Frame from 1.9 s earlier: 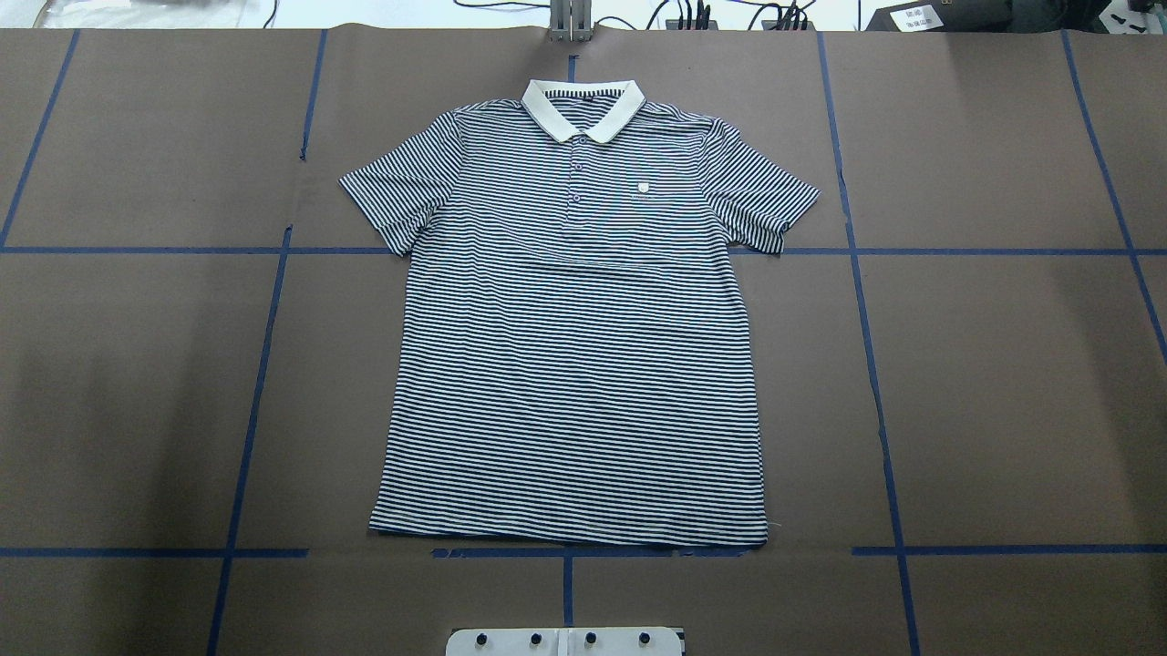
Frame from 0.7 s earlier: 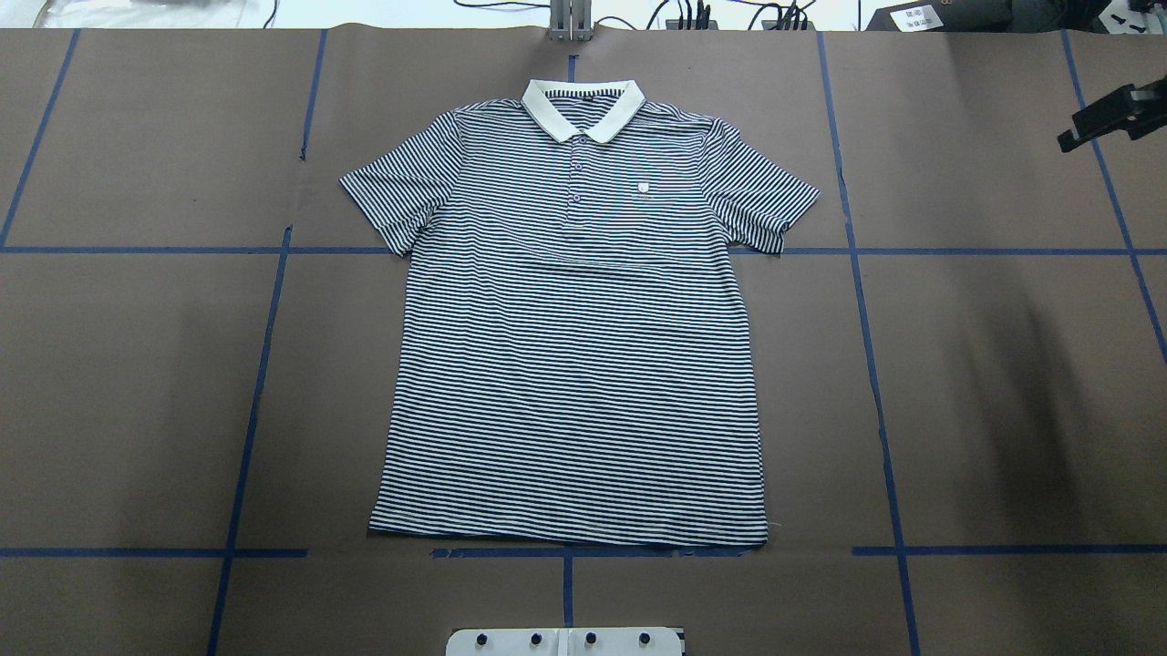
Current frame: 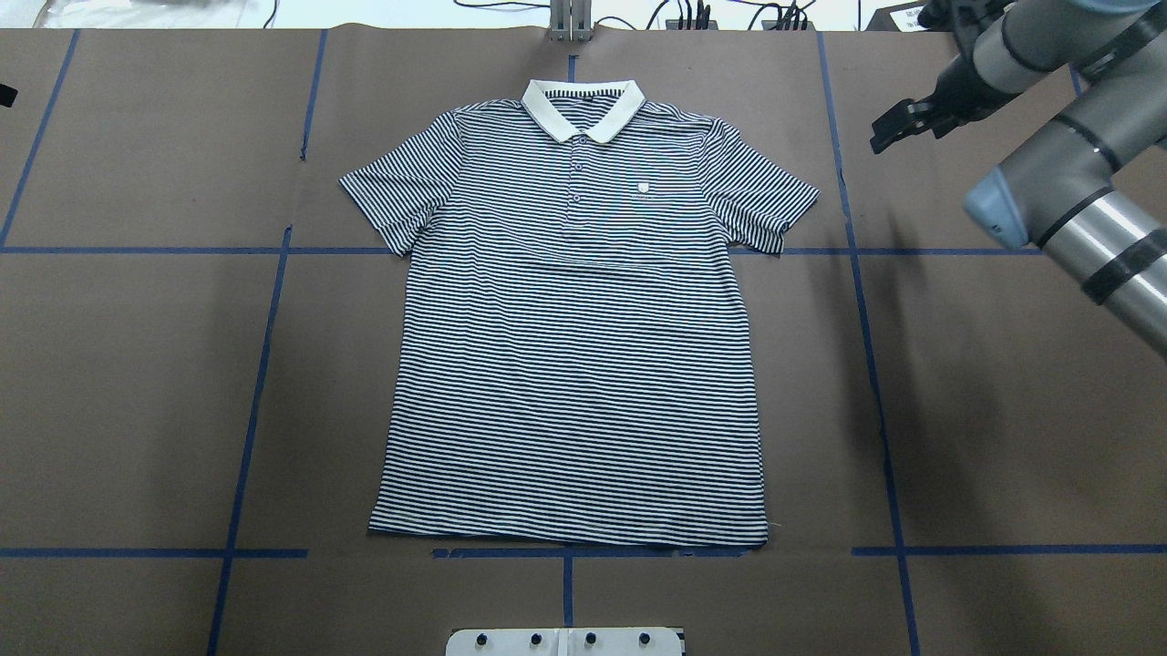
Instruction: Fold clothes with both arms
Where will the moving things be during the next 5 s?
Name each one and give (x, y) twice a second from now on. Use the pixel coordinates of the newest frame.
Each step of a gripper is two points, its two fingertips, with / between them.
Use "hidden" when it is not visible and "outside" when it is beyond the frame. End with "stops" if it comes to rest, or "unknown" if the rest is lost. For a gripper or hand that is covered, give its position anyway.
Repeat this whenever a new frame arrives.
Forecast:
robot's left gripper: outside/(8, 98) outside/(33, 99) outside/(34, 99) outside/(35, 97) outside/(37, 94) outside/(39, 90) outside/(39, 88) outside/(37, 86) outside/(36, 84) outside/(38, 81) outside/(42, 74)
robot's right gripper: (877, 147)/(933, 133) (800, 168)/(857, 163) (783, 183)/(839, 177) (780, 190)/(834, 185) (786, 193)/(830, 188) (802, 192)/(808, 191) (778, 175)/(778, 175) (703, 143)/(703, 143) (641, 124)/(641, 124) (623, 140)/(638, 137) (653, 150)/(711, 145)

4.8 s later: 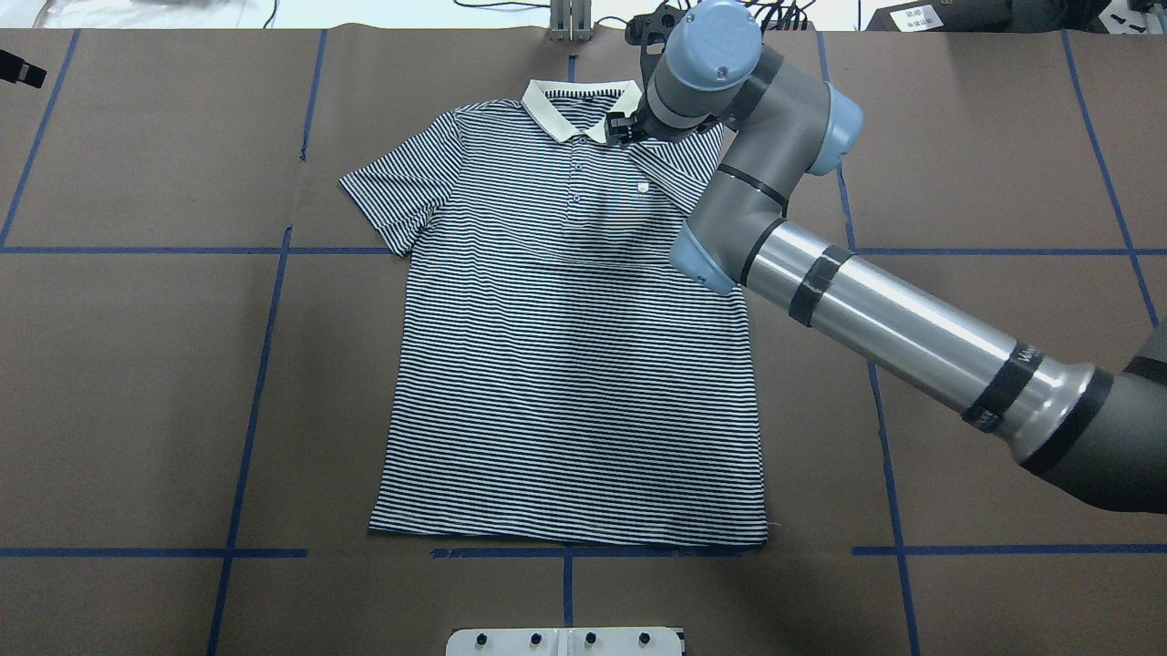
robot's left gripper: outside/(40, 78) outside/(45, 67) outside/(48, 62) outside/(48, 61) outside/(50, 58) outside/(50, 58) outside/(50, 58) outside/(50, 57) outside/(51, 56) outside/(53, 54) (102, 66)/(169, 71)
robot's right gripper: (627, 144)/(672, 138) (698, 164)/(757, 166) (698, 188)/(756, 191) (686, 197)/(737, 199) (694, 194)/(708, 195) (680, 191)/(700, 192) (671, 198)/(686, 198) (671, 203)/(674, 203) (641, 244)/(653, 243) (616, 246)/(671, 242) (665, 194)/(729, 189)

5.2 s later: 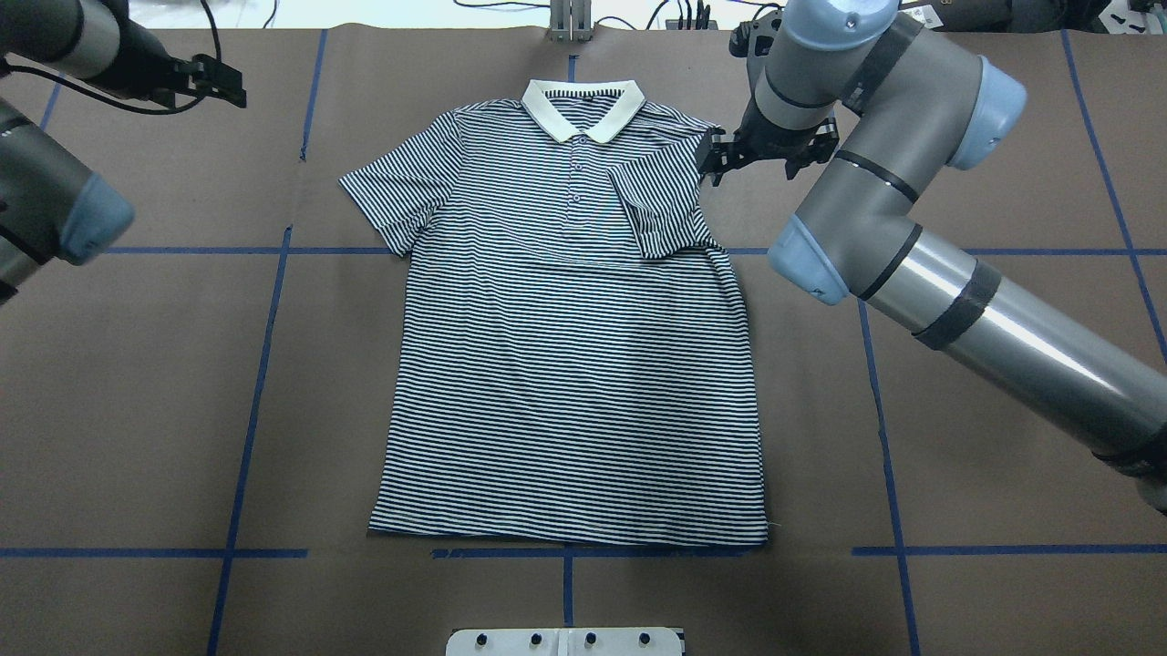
robot's left gripper: (176, 100)/(242, 101) (285, 147)/(348, 147) (319, 161)/(378, 162) (327, 171)/(385, 173) (332, 180)/(387, 182) (349, 180)/(382, 182) (376, 172)/(377, 172) (460, 155)/(461, 155) (508, 160)/(510, 159) (494, 163)/(538, 152) (409, 216)/(473, 204)
robot's right gripper: (712, 181)/(779, 174) (798, 150)/(869, 125) (812, 155)/(879, 133) (809, 155)/(878, 136) (808, 154)/(876, 136) (808, 154)/(876, 136) (810, 156)/(879, 138) (812, 157)/(881, 139) (813, 158)/(881, 140) (820, 160)/(889, 143) (818, 198)/(892, 190)

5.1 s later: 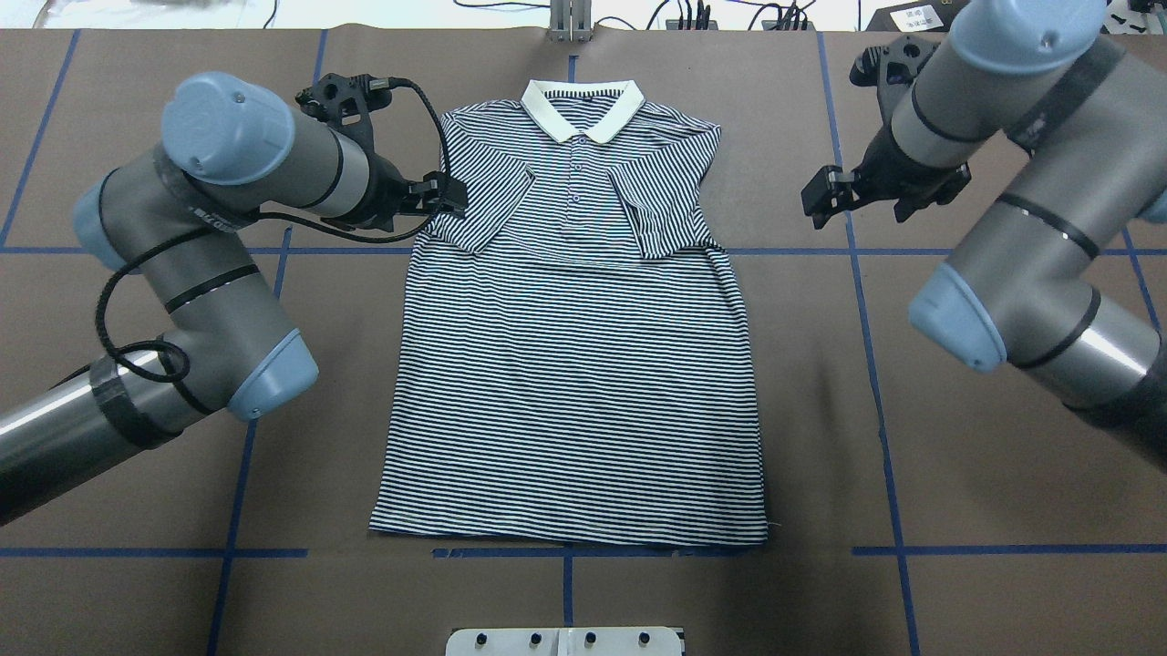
robot's left gripper: (394, 224)/(459, 213) (318, 288)/(390, 283) (308, 305)/(381, 300) (311, 305)/(383, 300) (313, 306)/(385, 301) (314, 306)/(386, 301) (314, 305)/(386, 301) (316, 305)/(388, 300) (344, 368)/(415, 352) (366, 480)/(436, 455) (352, 510)/(422, 483)
robot's right gripper: (814, 223)/(888, 217) (748, 368)/(822, 373) (709, 460)/(782, 464) (717, 488)/(789, 490) (727, 506)/(799, 507) (726, 519)/(795, 520) (737, 523)/(780, 523) (754, 522)/(755, 522) (745, 520)/(746, 520) (740, 517)/(741, 517) (733, 518)/(734, 518)

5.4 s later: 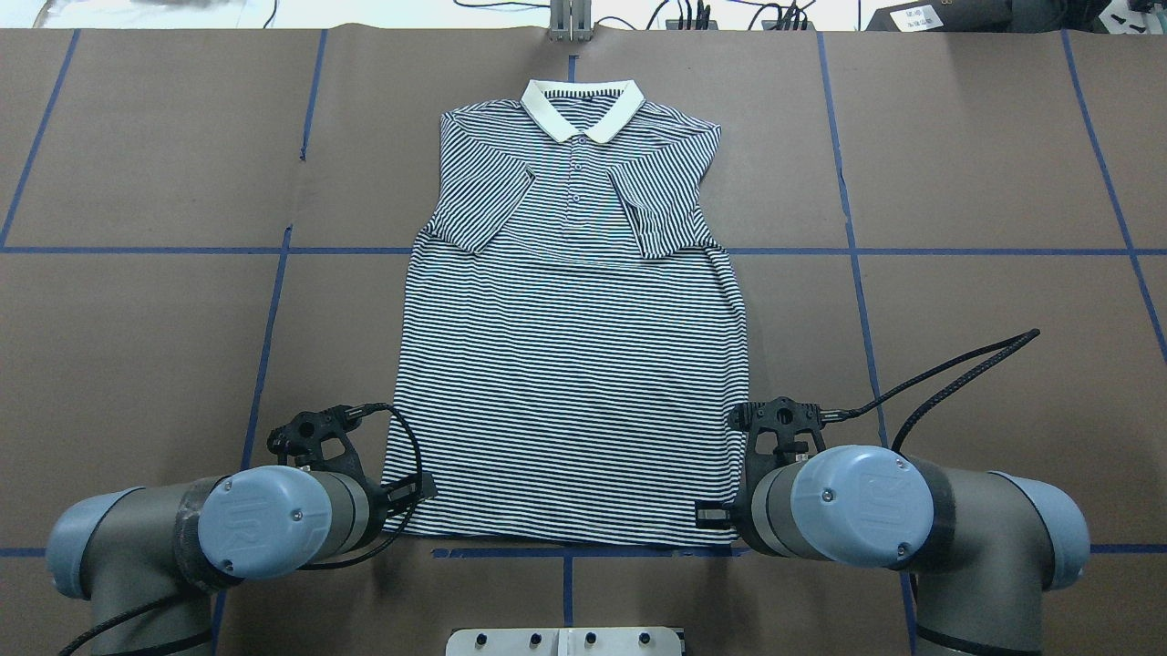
striped polo shirt: (573, 330) (573, 330) (572, 330) (570, 334) (569, 372) (566, 415) (564, 380) (565, 336) (560, 308) (556, 291) (556, 280)
robot's left gripper: (350, 520)/(419, 493) (358, 520)/(414, 498) (389, 510)/(397, 507) (393, 509)/(395, 508) (377, 579)/(379, 579) (364, 648)/(365, 648) (369, 547)/(370, 547) (370, 406)/(371, 405) (374, 286)/(375, 285) (363, 231)/(364, 231) (358, 212)/(359, 212)
robot's right gripper: (731, 518)/(732, 518) (730, 518)/(731, 518) (730, 518)/(731, 518) (731, 522)/(732, 522) (766, 549)/(767, 549) (799, 602)/(800, 602) (758, 489)/(759, 489) (753, 335)/(754, 335) (727, 235)/(728, 235) (718, 180)/(719, 180) (715, 157)/(716, 158)

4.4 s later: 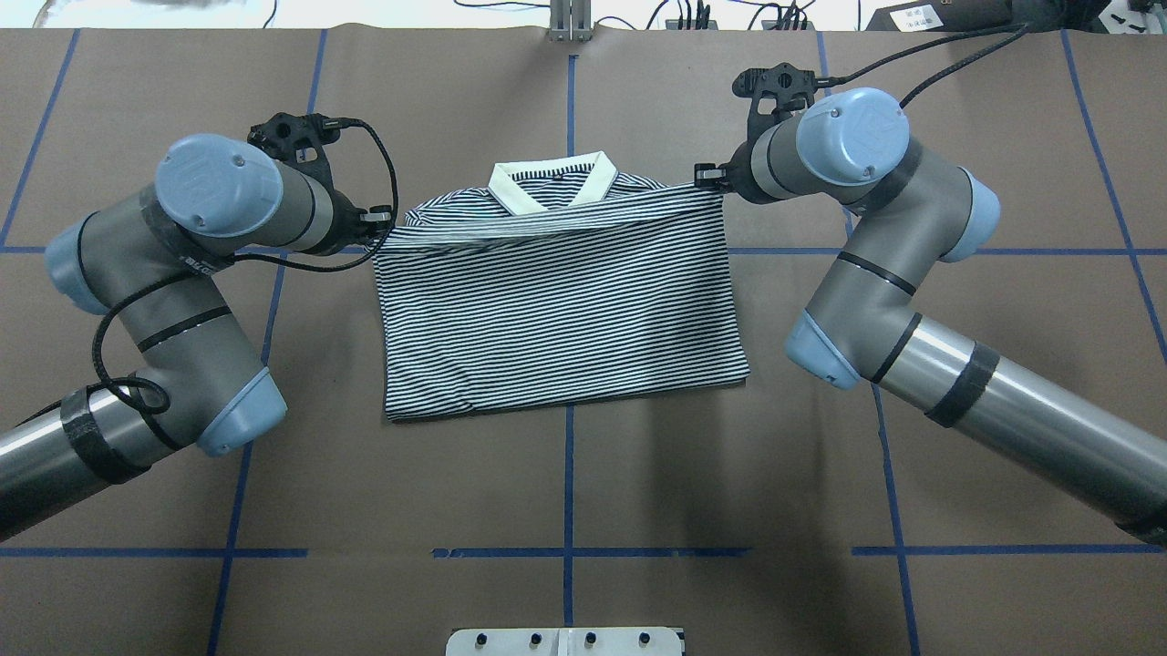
striped polo shirt: (556, 293) (556, 282) (554, 279) (554, 281) (554, 282) (554, 282) (554, 282) (554, 282) (554, 282) (578, 297) (649, 365)
robot's left gripper: (367, 237)/(368, 237) (357, 216)/(358, 216) (366, 199)/(367, 199) (375, 195)/(377, 194) (351, 195)/(397, 186) (341, 189)/(409, 174) (343, 187)/(413, 172) (343, 187)/(412, 172) (343, 187)/(412, 172) (344, 187)/(413, 172) (353, 193)/(423, 178)
robot's right gripper: (718, 187)/(719, 187) (719, 161)/(719, 161) (705, 152)/(706, 152) (699, 160)/(700, 160) (692, 180)/(733, 184) (740, 247)/(801, 261) (712, 320)/(774, 331) (699, 346)/(756, 353) (717, 352)/(732, 354) (738, 361)/(739, 361) (826, 475)/(827, 475)

